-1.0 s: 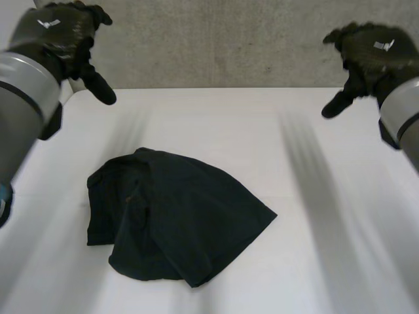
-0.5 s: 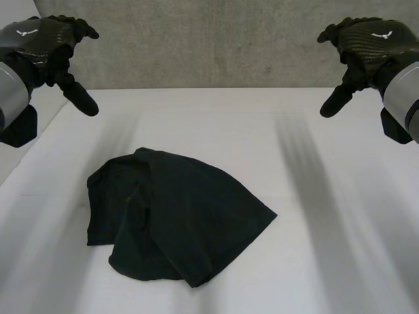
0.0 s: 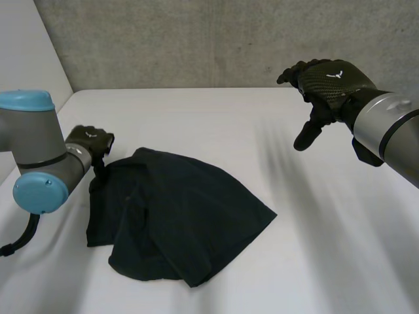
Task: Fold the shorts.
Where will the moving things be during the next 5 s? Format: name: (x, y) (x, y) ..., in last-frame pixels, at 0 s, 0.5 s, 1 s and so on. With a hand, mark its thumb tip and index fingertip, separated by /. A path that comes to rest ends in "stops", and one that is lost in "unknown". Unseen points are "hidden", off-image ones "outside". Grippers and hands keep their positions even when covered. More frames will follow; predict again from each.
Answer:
dark green shorts: (176, 214) (119, 147) (202, 181) (202, 180) (203, 179) (245, 43) (239, 205) (240, 232) (240, 231) (237, 188) (223, 51)
left robot hand: (101, 177)/(109, 157) (56, 55)/(58, 43) (268, 200)/(288, 163) (139, 143)/(153, 82) (130, 157)/(137, 145) outside (128, 128)/(138, 113) (139, 174)/(153, 127) (135, 179)/(148, 151) (147, 169)/(155, 155) outside
right robot hand: (298, 147)/(278, 82) (299, 143)/(280, 77) (331, 121)/(318, 52) (286, 171)/(264, 114) (262, 147)/(252, 132) outside (283, 130)/(272, 114) (286, 184)/(267, 135) (275, 199)/(262, 165) (270, 184)/(263, 170) outside

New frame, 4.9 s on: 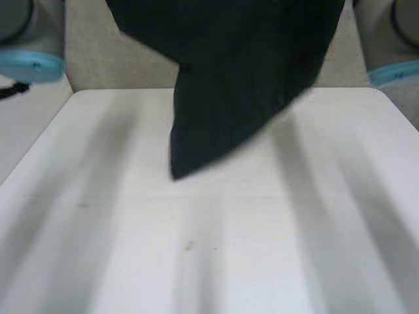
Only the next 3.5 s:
dark green shorts: (226, 33) (209, 126) (222, 188) (229, 196) (238, 174) (240, 170) (240, 170) (272, 172)
left robot hand: outside (124, 141)/(132, 128) (126, 235)/(137, 218) (149, 177)/(159, 159) (188, 141)/(195, 126) (177, 122)/(187, 72) (154, 179)/(167, 118) (146, 186)/(157, 122)
right robot hand: outside (284, 144)/(273, 124) (283, 244)/(272, 229) (299, 213)/(288, 193) (305, 160)/(294, 136) (313, 148)/(302, 98) (310, 198)/(301, 161) (345, 160)/(336, 144)

